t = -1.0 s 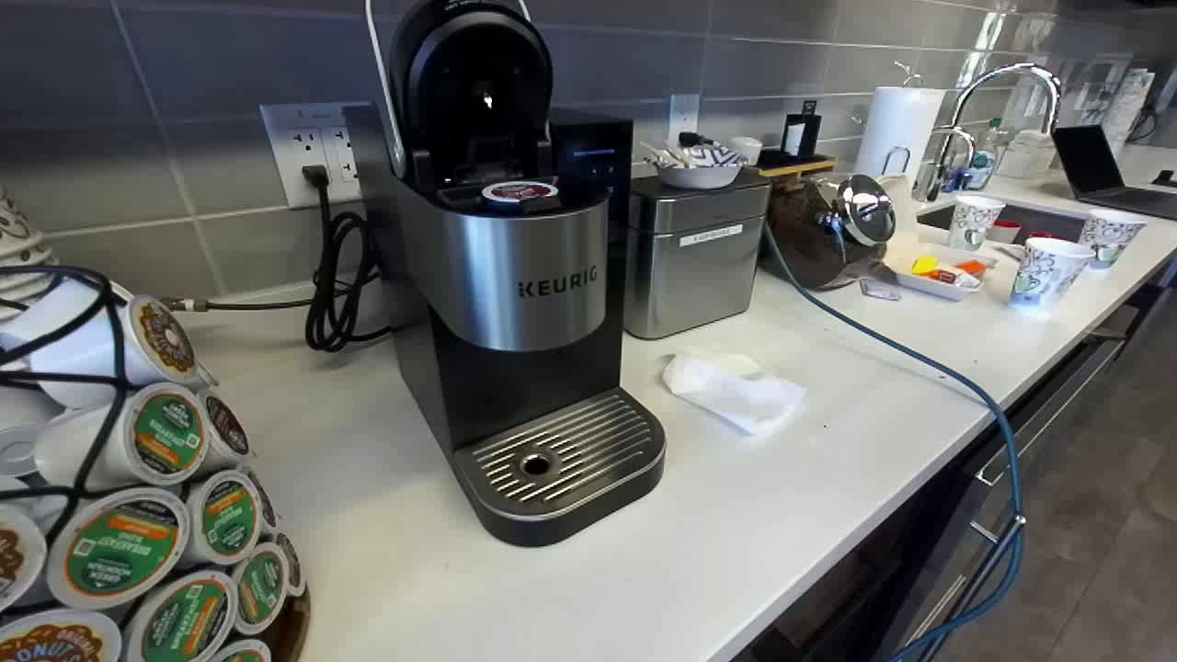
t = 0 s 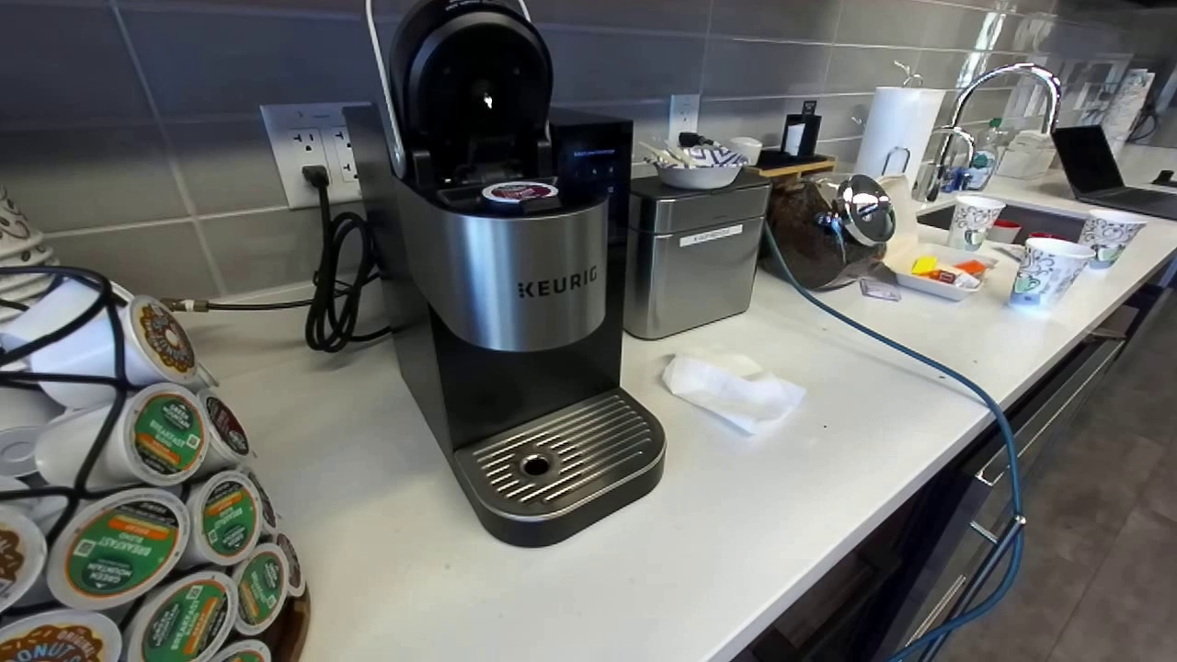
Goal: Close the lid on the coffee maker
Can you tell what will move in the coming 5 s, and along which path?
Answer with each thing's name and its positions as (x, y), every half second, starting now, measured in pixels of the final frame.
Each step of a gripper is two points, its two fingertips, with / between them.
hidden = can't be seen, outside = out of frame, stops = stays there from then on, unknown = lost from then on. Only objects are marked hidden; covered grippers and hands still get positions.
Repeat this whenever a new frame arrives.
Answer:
black robot gripper: outside outside outside outside outside outside (655, 40)/(671, 2) (639, 32)/(652, 0) (588, 4)/(603, 0) (557, 25)/(565, 13) (528, 53)/(530, 29)

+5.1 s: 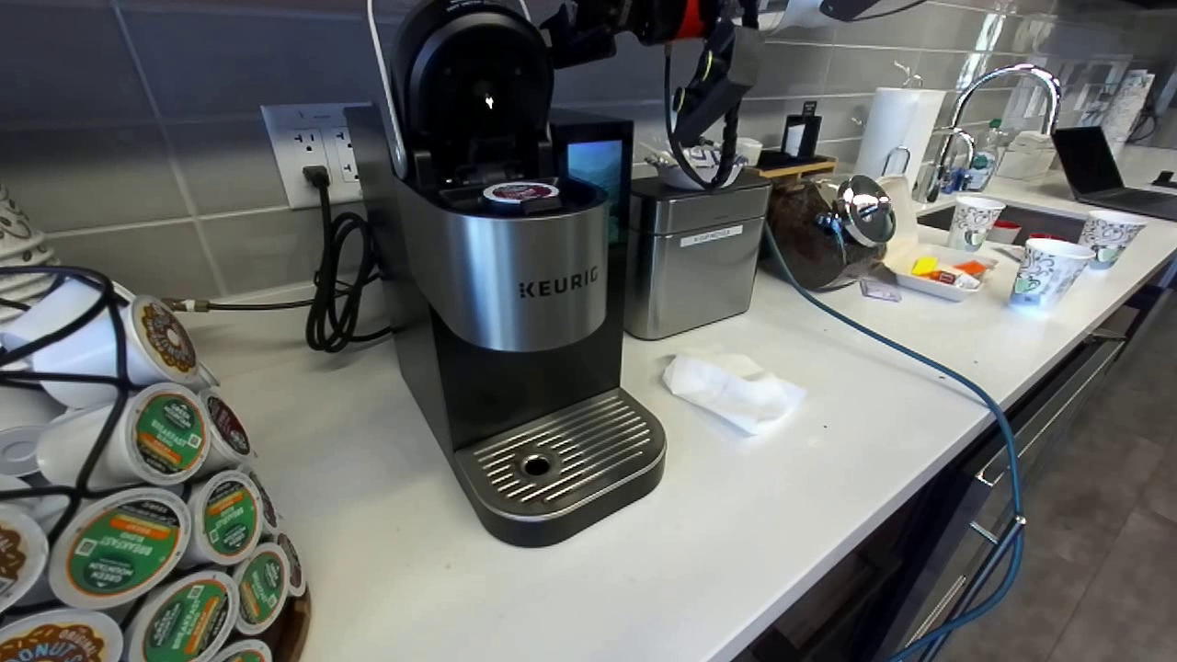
coffee maker lid: (471, 77) (480, 87) (485, 92) (471, 77) (471, 77) (471, 77) (471, 77) (474, 80) (492, 118) (500, 164) (500, 164)
black robot gripper: (520, 61)/(520, 33) (529, 65)/(525, 30) (576, 83)/(577, 49) (628, 87)/(656, 67) (619, 44)/(646, 35) (557, 30)/(584, 21) (517, 37)/(532, 20) (519, 62)/(522, 32) (559, 83)/(576, 63) (623, 120)/(664, 80) (734, 123)/(755, 16)

